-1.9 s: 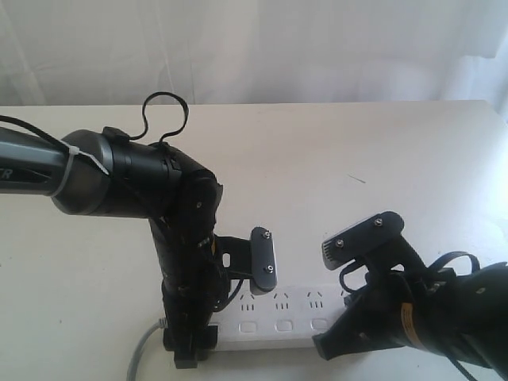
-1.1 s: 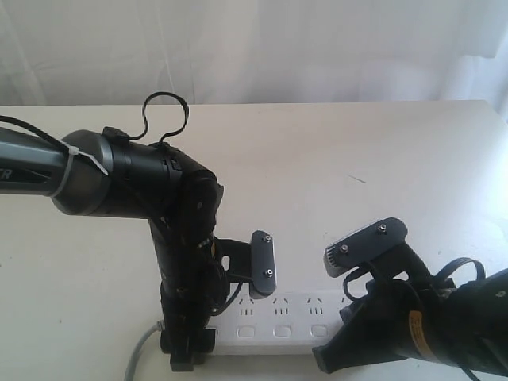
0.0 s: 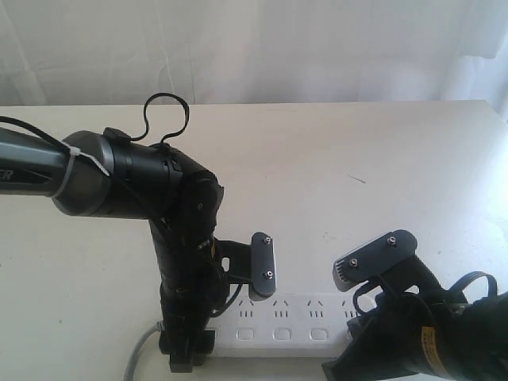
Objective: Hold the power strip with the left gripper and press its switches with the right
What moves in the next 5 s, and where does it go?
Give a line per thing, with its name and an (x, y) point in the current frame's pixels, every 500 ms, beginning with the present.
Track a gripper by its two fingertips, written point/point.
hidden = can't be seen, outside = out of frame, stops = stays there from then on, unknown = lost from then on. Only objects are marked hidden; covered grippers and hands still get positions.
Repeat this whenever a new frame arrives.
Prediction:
robot's left gripper: (240, 242)/(244, 303) (240, 243)/(244, 304) (242, 239)/(248, 300) (241, 172)/(251, 249) (216, 100)/(235, 166) (159, 55)/(162, 59) outside outside outside outside outside
robot's right gripper: (352, 336)/(352, 336) (356, 303)/(357, 302) (384, 191)/(384, 191) (375, 198)/(375, 198) (374, 199)/(374, 199) (372, 201)/(372, 201) (370, 202)/(370, 202) (406, 184)/(406, 184) outside outside outside

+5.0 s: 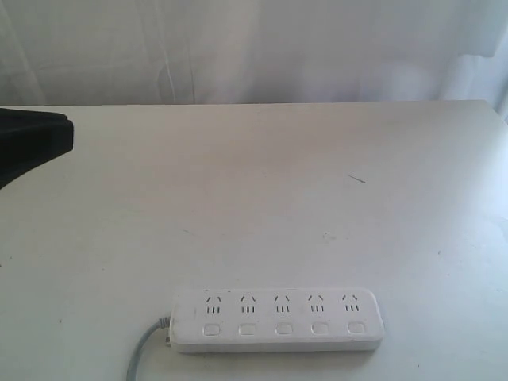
robot's left gripper: outside outside outside outside (12, 130)/(15, 133) (78, 220)/(80, 224) (39, 218)/(42, 220) outside outside outside outside

